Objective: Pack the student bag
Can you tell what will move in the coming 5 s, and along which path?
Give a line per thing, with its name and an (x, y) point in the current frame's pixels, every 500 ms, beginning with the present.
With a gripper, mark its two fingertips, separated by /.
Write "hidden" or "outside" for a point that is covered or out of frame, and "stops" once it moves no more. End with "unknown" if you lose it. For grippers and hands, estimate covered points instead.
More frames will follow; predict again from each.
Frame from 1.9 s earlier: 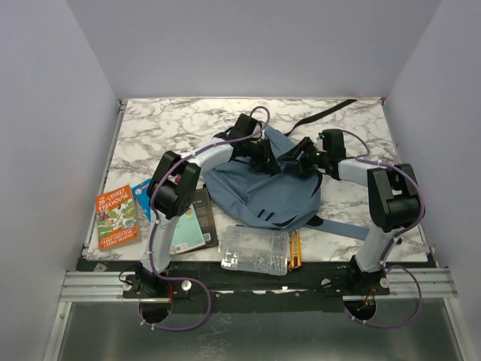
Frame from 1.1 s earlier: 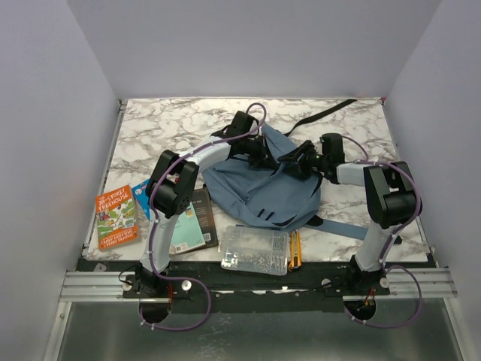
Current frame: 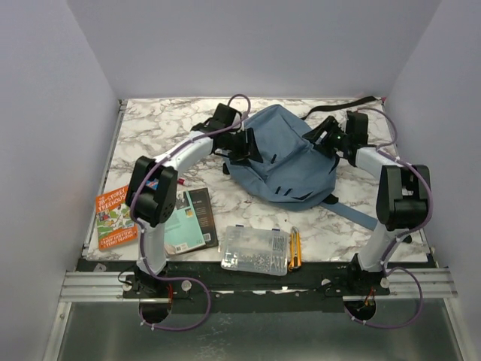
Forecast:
small red cylindrical item: (180, 180) (180, 180) (180, 180) (180, 180) (180, 180) (180, 180) (180, 180) (180, 180) (180, 180) hidden (191, 172)
robot's left gripper: (250, 164)/(262, 161) (183, 171)/(203, 163) (177, 181)/(190, 174) (178, 182)/(188, 173) (182, 183)/(188, 172) (179, 172)/(186, 160) (165, 143)/(187, 131) (166, 147)/(190, 143) (174, 155)/(198, 152) (176, 156)/(199, 154) (178, 157)/(202, 153)
robot's right gripper: (303, 137)/(313, 147) (280, 140)/(294, 145) (281, 149)/(295, 154) (282, 147)/(297, 151) (282, 144)/(296, 148) (278, 146)/(293, 149) (213, 158)/(226, 152) (181, 173)/(191, 164) (177, 183)/(186, 173) (181, 183)/(188, 173) (190, 176)/(190, 176)

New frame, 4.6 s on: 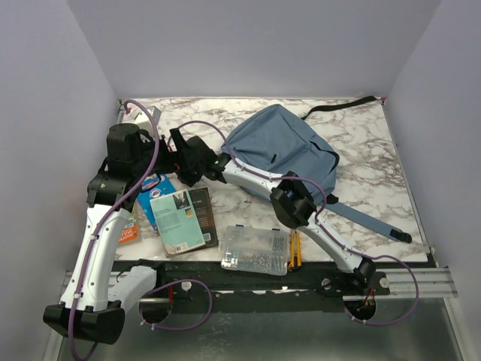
blue backpack: (281, 159) (281, 159) (282, 160) (285, 163) (289, 165) (289, 165) (289, 165) (289, 165) (289, 165) (289, 162) (289, 157)
small red cylindrical item: hidden (191, 172) (231, 151) (263, 163) (296, 174) (300, 170) (300, 169) (303, 162) (302, 159) (302, 161) hidden
robot's left gripper: (176, 156)/(199, 154) (178, 158)/(202, 152) (209, 156)/(226, 148) (262, 150)/(278, 146) (283, 141)/(296, 143) (284, 150)/(298, 154) (285, 151)/(303, 156) (293, 149)/(295, 150) (288, 158)/(292, 159) (283, 154)/(293, 155) (269, 166)/(282, 168)
robot's right gripper: (184, 181)/(189, 173) (193, 176)/(193, 176) (252, 127)/(253, 127) (282, 161)/(282, 162) (297, 174)/(297, 174) (299, 172)/(300, 172) (300, 172)/(300, 172) (302, 167)/(303, 168) (301, 155)/(301, 155) (303, 169)/(304, 169) (298, 155)/(299, 155)

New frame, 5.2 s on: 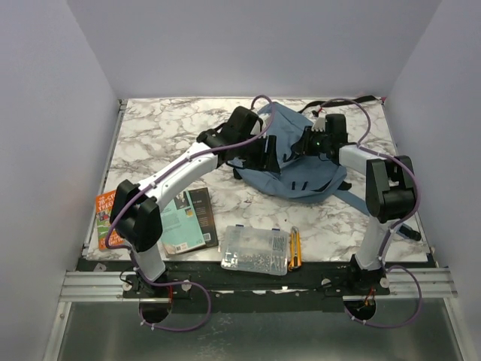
blue backpack: (289, 155) (289, 152) (289, 151) (284, 150) (280, 153) (276, 157) (275, 157) (275, 157) (275, 158) (273, 159) (270, 159)
robot's left gripper: (266, 170)/(279, 171) (260, 178)/(273, 179) (259, 183)/(272, 184) (257, 185)/(269, 186) (251, 174)/(262, 171) (242, 175)/(253, 172) (238, 178)/(249, 175) (239, 180)/(250, 176) (253, 178)/(261, 173) (244, 183)/(258, 178) (232, 200)/(246, 183)
robot's right gripper: (293, 149)/(295, 149) (286, 145)/(295, 146) (286, 134)/(293, 139) (280, 136)/(280, 136) (278, 138)/(280, 143) (260, 149)/(269, 143) (256, 169)/(262, 160) (258, 166)/(259, 165) (259, 160)/(259, 160) (257, 152)/(257, 152) (258, 149)/(258, 149)

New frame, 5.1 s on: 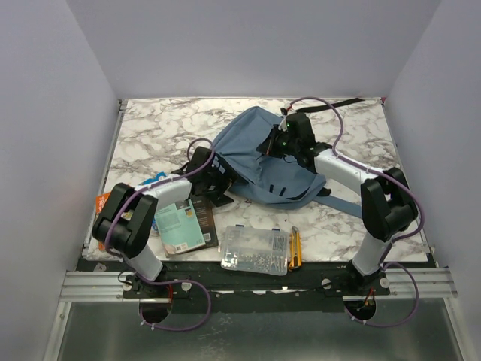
robot's left gripper: (234, 199)/(247, 182) (242, 185)/(243, 184) (241, 182)/(241, 181) (237, 181)/(246, 172) (239, 172)/(253, 167) (251, 183)/(265, 180) (275, 191)/(288, 191) (277, 189)/(290, 190) (296, 176)/(307, 178) (267, 202)/(283, 201) (256, 195)/(272, 192)
robot's right gripper: (257, 150)/(257, 150) (265, 142)/(265, 142) (296, 126)/(296, 126) (310, 125)/(320, 130) (305, 168)/(317, 172) (304, 180)/(317, 186) (309, 189)/(322, 200) (310, 199)/(310, 199) (306, 197)/(307, 198) (305, 197)/(305, 197) (304, 187)/(313, 196)

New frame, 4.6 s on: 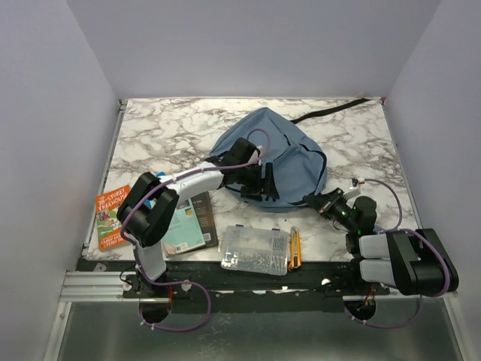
blue backpack: (271, 160) (269, 159) (267, 159) (266, 160) (263, 156) (263, 152) (264, 150) (264, 146) stops
robot's left gripper: (262, 199)/(278, 197) (256, 195)/(272, 192) (261, 194)/(261, 194) (235, 172)/(256, 165) (211, 167)/(227, 154) (230, 190)/(241, 171) (239, 175)/(241, 173) (244, 157)/(244, 157) (248, 148)/(249, 148) stops
robot's right gripper: (305, 197)/(305, 197) (305, 188)/(315, 198) (291, 176)/(304, 179) (261, 201)/(271, 198) (256, 193)/(256, 193) (246, 180)/(246, 180) (242, 194)/(245, 188) (233, 188)/(250, 179) (249, 163)/(259, 163) (250, 164)/(253, 163) (252, 168)/(253, 167)

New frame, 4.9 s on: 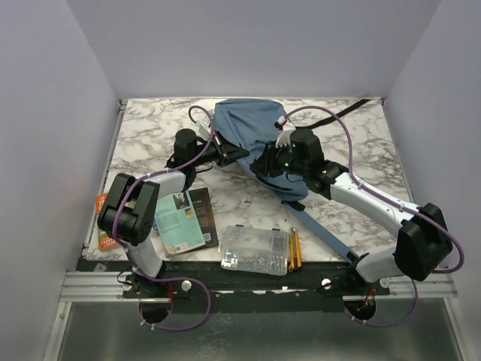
blue backpack: (260, 146) (261, 148) (263, 150) (265, 152) (264, 153) (265, 155) (266, 157) stops
robot's left gripper: (249, 152)/(249, 151) (244, 153)/(244, 153) (233, 166)/(240, 159) (241, 170)/(252, 178) (268, 176)/(273, 185) (270, 177)/(273, 181) (270, 176)/(271, 177) (253, 172)/(253, 172) (250, 164)/(250, 164) (270, 155)/(270, 155) (215, 169)/(238, 171)
robot's right gripper: (251, 167)/(253, 166) (279, 177)/(279, 177) (289, 177)/(289, 177) (284, 173)/(284, 173) (283, 174)/(283, 174) (283, 174)/(283, 174) (282, 174)/(282, 174) (321, 164)/(321, 164) (329, 136)/(329, 136) (322, 136)/(329, 139) (254, 184)/(269, 181)

